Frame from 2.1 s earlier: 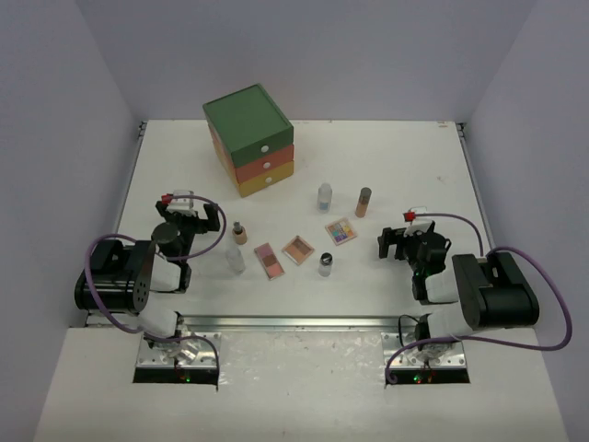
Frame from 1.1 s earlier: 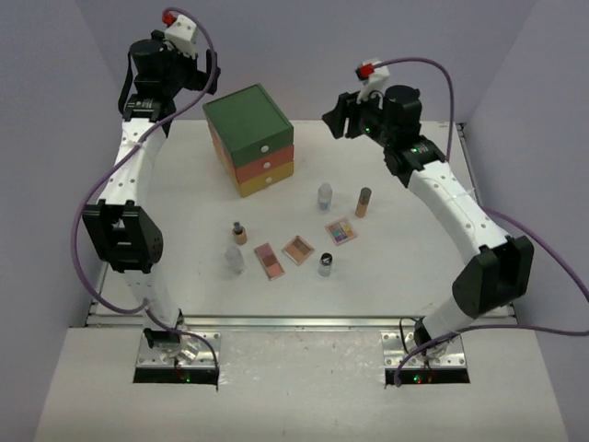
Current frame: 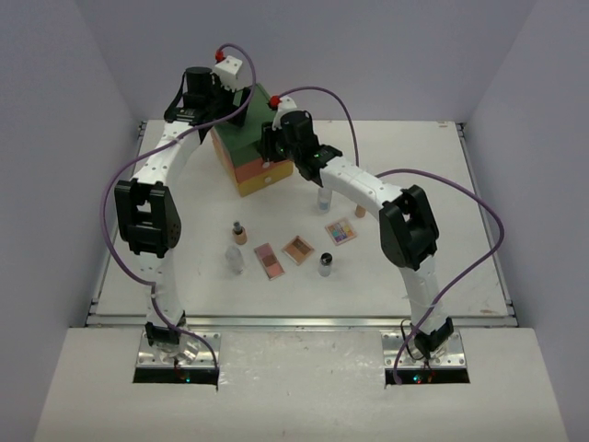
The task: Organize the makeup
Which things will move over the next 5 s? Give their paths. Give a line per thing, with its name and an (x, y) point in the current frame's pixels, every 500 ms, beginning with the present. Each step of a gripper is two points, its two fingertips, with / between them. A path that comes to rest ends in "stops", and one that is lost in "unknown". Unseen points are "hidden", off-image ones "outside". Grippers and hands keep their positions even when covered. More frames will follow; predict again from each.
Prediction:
green drawer: (251, 131) (254, 136) (261, 149) (269, 161) stops
pink rectangular blush palette: (269, 261) (269, 261) (269, 261) (269, 261) (269, 261) hidden hidden (254, 185) (261, 136) (260, 155) (265, 165)
robot's right gripper: (257, 147)/(265, 146) (260, 146)/(262, 145) (272, 168)/(275, 167) (273, 211)/(297, 193) (261, 275)/(281, 259) (263, 275)/(282, 264) (276, 272)/(286, 266) (258, 189)/(268, 181) (259, 165)/(268, 158) (262, 169)/(273, 161) (262, 167)/(284, 151)

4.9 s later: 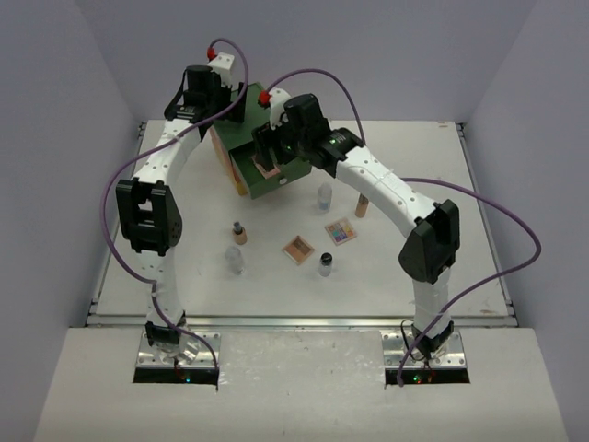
brown square eyeshadow palette: (298, 250) (298, 250) (298, 250) (289, 233) (260, 184) (266, 161) (280, 164) stops
robot's right gripper: (257, 158)/(277, 145) (281, 259)/(300, 235) (293, 261)/(314, 241) (291, 256)/(304, 244) (267, 242)/(278, 225) (260, 153)/(277, 142) (259, 161)/(286, 145) (324, 222)/(355, 210) (329, 240)/(358, 233) (329, 240)/(355, 233) (330, 235)/(349, 229)

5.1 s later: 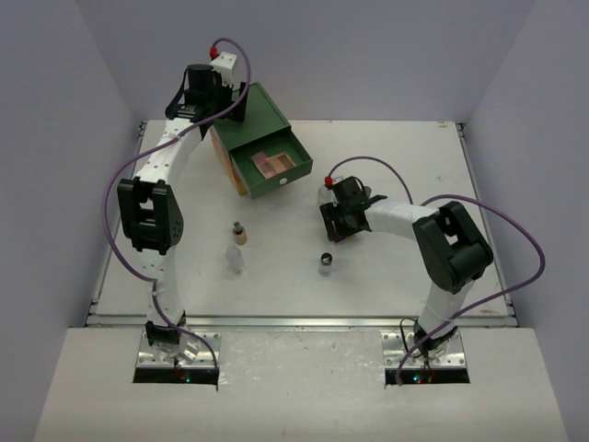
green drawer: (269, 161) (269, 161) (269, 161) (269, 161) (269, 161) (265, 156) (251, 132) (248, 127) stops
multicolour eyeshadow palette: (341, 230) (334, 203) (287, 153) (261, 161) (260, 170) (260, 170) hidden hidden hidden hidden hidden
robot's right gripper: (332, 236)/(350, 230) (330, 218)/(349, 208) (260, 127)/(281, 114) (253, 161)/(278, 146) (289, 172)/(291, 171) (278, 184)/(279, 184) (256, 148)/(259, 148) (263, 164)/(275, 163) (262, 159)/(274, 158) (258, 159)/(270, 157) (260, 159)/(267, 157)

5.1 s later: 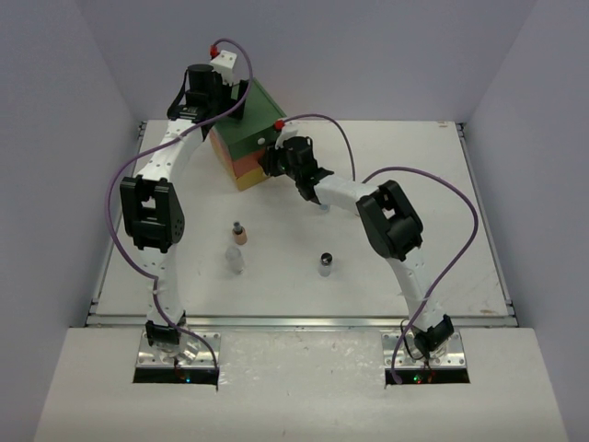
orange-red drawer: (250, 142) (257, 153) (264, 163) (270, 171) stops
tall foundation tube with grey cap: (364, 202) hidden hidden hidden hidden (364, 202) (363, 202) (365, 170) (276, 138) (265, 177) (274, 191)
robot's right gripper: (260, 159)/(265, 157) (264, 163)/(267, 162) (272, 197)/(286, 189) (287, 189)/(313, 175) (322, 203)/(344, 198) (358, 205)/(386, 206) (355, 194)/(370, 194) (364, 176)/(372, 174) (271, 131)/(277, 129) (256, 167)/(267, 164) (275, 131)/(289, 125)

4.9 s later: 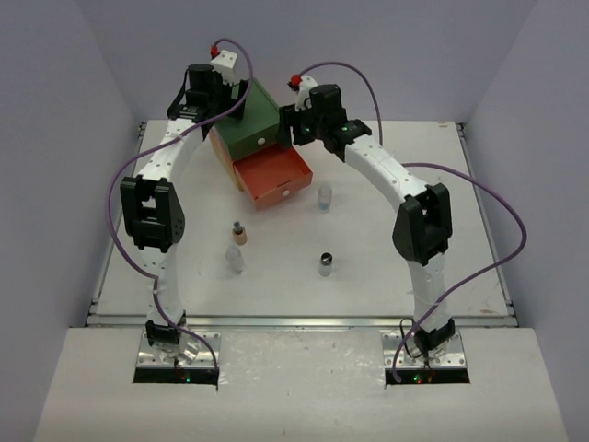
orange-red drawer: (271, 174) (271, 174) (271, 174) (271, 174) (271, 174) (271, 174) (271, 174) (272, 176) (272, 176) (271, 174) (258, 153)
tall foundation tube with grey cap: (274, 191) hidden hidden hidden hidden hidden (274, 191) (275, 190) (275, 190) (274, 188) (263, 167)
small foundation bottle with black pump: (239, 233) (239, 233) (239, 233) (239, 233) (235, 226) (229, 186) (252, 168) (274, 184) (274, 184) (273, 182) (261, 160)
robot's right gripper: (275, 138)/(290, 132) (227, 210)/(236, 196) (232, 223)/(244, 211) (233, 229)/(242, 219) (233, 223)/(235, 222) (255, 149)/(257, 148) (257, 159)/(260, 159) (269, 143)/(284, 142) (281, 194)/(293, 192) (281, 199)/(290, 199) (268, 164)/(276, 164)

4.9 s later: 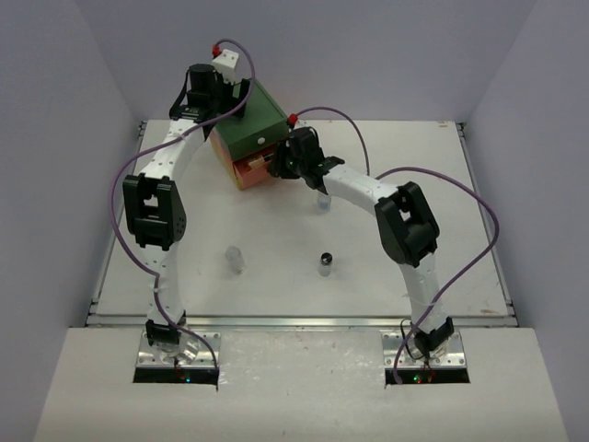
orange-red drawer: (259, 155) (250, 142) (251, 143) (251, 143) (251, 141) stops
robot's right gripper: (269, 168)/(278, 168) (261, 152)/(269, 153) (268, 171)/(274, 176) (268, 165)/(274, 171) (268, 159)/(274, 165) (269, 165)/(274, 171) (267, 168)/(272, 174) (264, 166)/(269, 173) (263, 165)/(266, 170) stops

